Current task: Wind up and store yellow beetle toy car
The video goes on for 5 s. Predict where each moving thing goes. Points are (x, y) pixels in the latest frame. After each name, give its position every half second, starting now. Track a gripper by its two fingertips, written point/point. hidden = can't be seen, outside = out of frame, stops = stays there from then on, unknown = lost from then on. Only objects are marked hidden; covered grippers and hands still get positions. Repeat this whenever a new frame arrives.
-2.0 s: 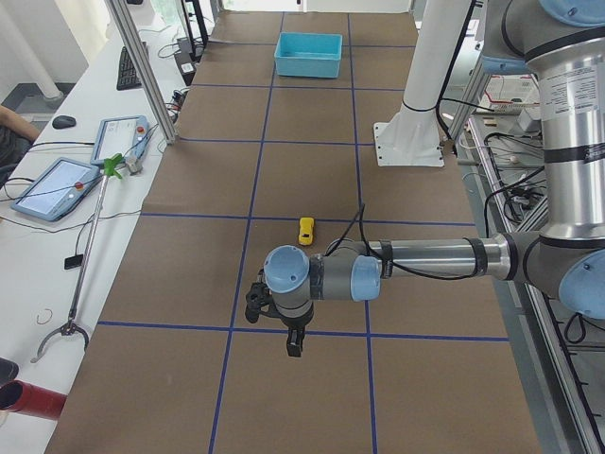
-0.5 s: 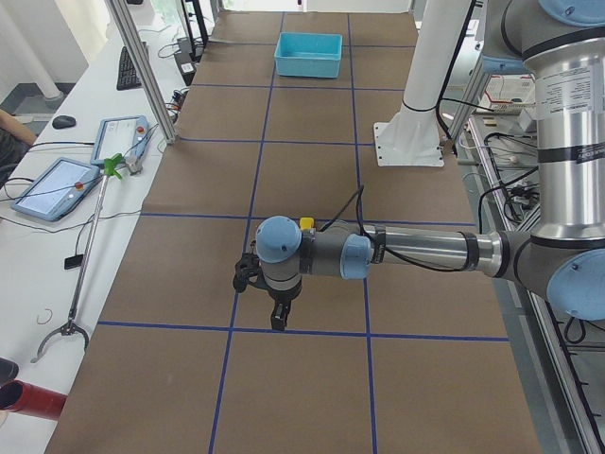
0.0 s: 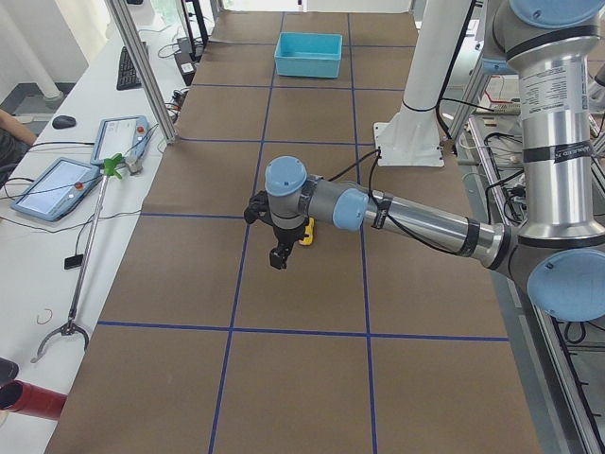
robot's left gripper: (283, 267)/(299, 242) (300, 220)/(321, 202) (315, 196)/(340, 185) (302, 197)/(329, 193) (289, 203)/(316, 204) (285, 216)/(311, 216) (278, 224)/(304, 224) (285, 225)/(311, 225) (295, 228)/(321, 228) stops

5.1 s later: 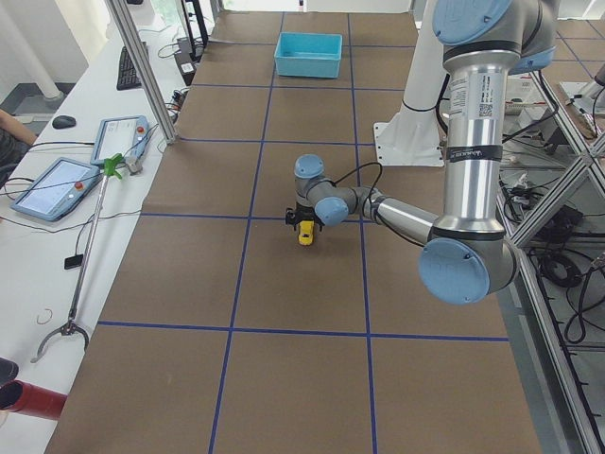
yellow beetle toy car: (306, 231) (306, 231) (306, 231) (306, 229) (309, 218) (320, 199) (323, 195) (320, 200) (314, 207) (312, 210) (311, 212)
robot's left gripper: (296, 229)/(320, 230) (297, 230)/(319, 231) (298, 231)/(317, 232) (300, 231)/(313, 231) (301, 216)/(313, 217) (316, 194)/(327, 195) (320, 189)/(331, 190) (316, 196)/(328, 197) (309, 206)/(320, 208) stops

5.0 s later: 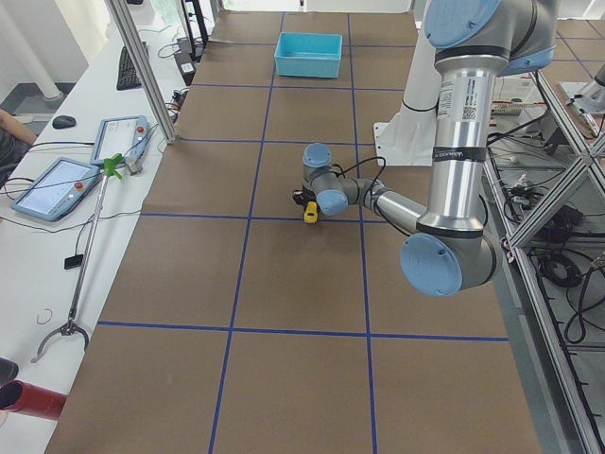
yellow beetle toy car: (311, 212) (311, 214) (311, 217) (311, 220) (311, 223) (310, 226) (310, 229) (310, 231) (310, 233) stops
robot's left gripper: (306, 209)/(317, 211) (306, 212)/(317, 213) (305, 214)/(317, 215) (306, 218)/(318, 219) (305, 222)/(317, 223) (305, 224)/(316, 225) (305, 227)/(317, 228) (305, 229)/(317, 231) (305, 231)/(317, 232) stops

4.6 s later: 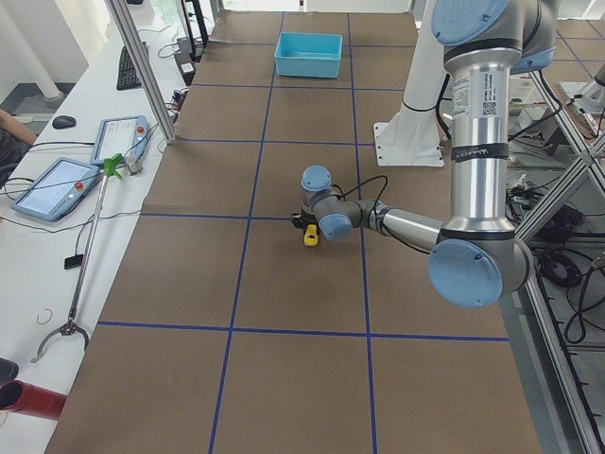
yellow beetle toy car: (311, 235) (311, 237) (312, 238) (312, 240) (313, 240) (314, 204) (316, 166) (318, 144) (319, 131) stops
robot's left gripper: (305, 232)/(317, 233) (306, 235)/(318, 236) (306, 237)/(318, 238) (307, 238)/(319, 239) (307, 239)/(319, 240) (298, 237)/(322, 239) (293, 235)/(318, 237) (285, 234)/(312, 233) (281, 232)/(308, 226) (279, 243)/(301, 227) (291, 269)/(301, 243)

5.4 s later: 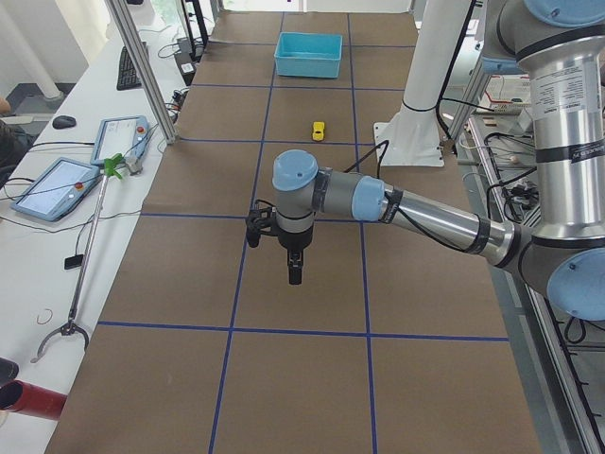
robot's left gripper: (295, 284)/(295, 254) (294, 297)/(290, 265) (295, 298)/(290, 265) (297, 302)/(292, 269) (299, 302)/(293, 269) (300, 301)/(294, 268) (299, 302)/(293, 269) (299, 303)/(293, 270) (297, 305)/(291, 272) (295, 317)/(287, 283) (295, 318)/(286, 283)
robot's right gripper: (291, 7)/outside (284, 22)/(278, 13) (279, 36)/(270, 26) (282, 47)/(271, 37) (287, 54)/(273, 47) (293, 66)/(275, 62) (299, 84)/(279, 83) (313, 101)/(293, 103) (322, 112)/(303, 112) (329, 119)/(311, 118) (334, 124)/(316, 123)

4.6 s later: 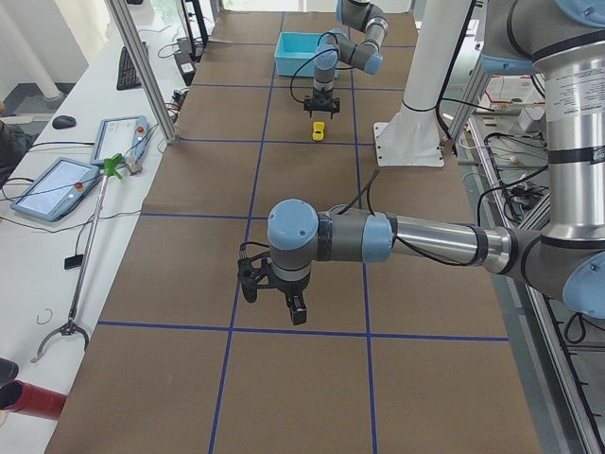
yellow beetle toy car: (319, 131) (319, 131) (319, 131) (319, 131) (316, 128) (306, 116) (295, 84) (298, 66) (300, 49) (299, 40) (293, 44)
robot's right gripper: (331, 121)/(312, 119) (334, 124)/(316, 123) (332, 127)/(314, 125) (329, 130)/(312, 128) (326, 131)/(314, 130) (314, 120)/(304, 118) (303, 85)/(293, 83) (293, 49)/(284, 46) (308, 41)/(301, 38) (310, 46)/(304, 43) (304, 50)/(297, 47)

